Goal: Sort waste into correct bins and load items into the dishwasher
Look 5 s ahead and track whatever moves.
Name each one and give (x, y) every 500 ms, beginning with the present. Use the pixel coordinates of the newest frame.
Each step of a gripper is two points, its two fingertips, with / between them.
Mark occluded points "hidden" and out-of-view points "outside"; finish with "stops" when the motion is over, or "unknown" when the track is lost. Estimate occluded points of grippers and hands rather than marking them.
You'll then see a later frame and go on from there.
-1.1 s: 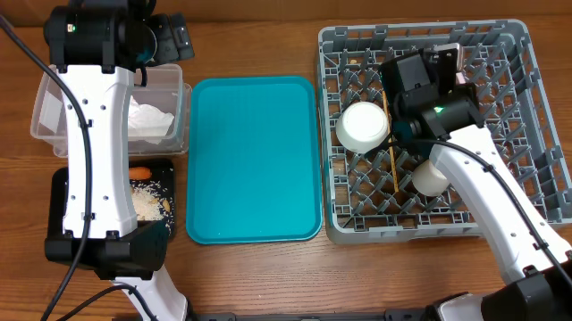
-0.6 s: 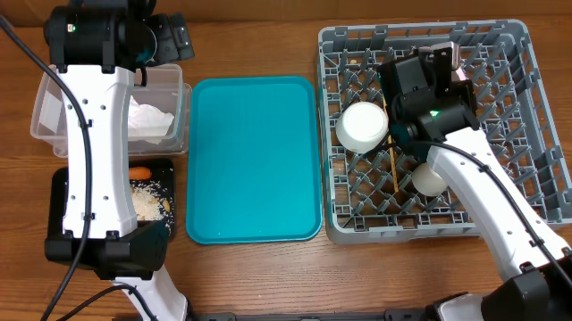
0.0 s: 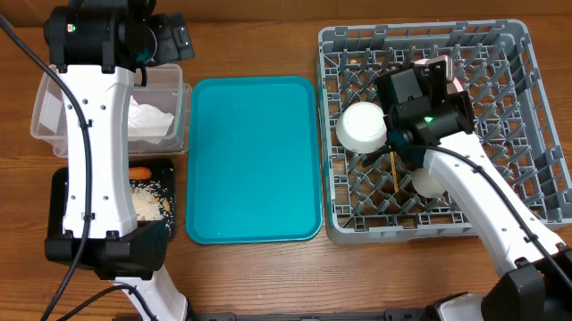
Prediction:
robot's right gripper: (468, 108)/(468, 108) (462, 109)/(464, 109) (428, 102)/(479, 101) (386, 89)/(441, 89) (381, 91)/(435, 90) (449, 76)/(515, 79) (482, 173)/(536, 182) (437, 170)/(477, 173) (419, 178)/(462, 178) stops

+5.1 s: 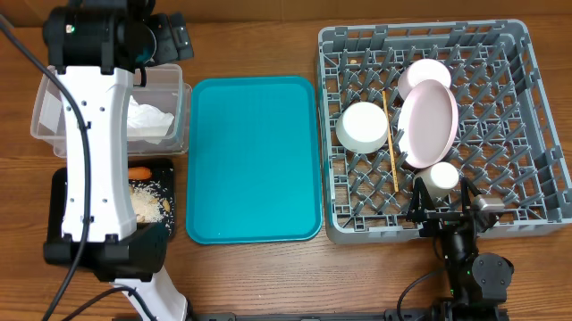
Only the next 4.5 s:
robot's left gripper: (125, 57)/(179, 42) (56, 110)/(127, 87) (130, 201)/(184, 189) (154, 176)/(201, 172) (160, 187)/(204, 184) stops

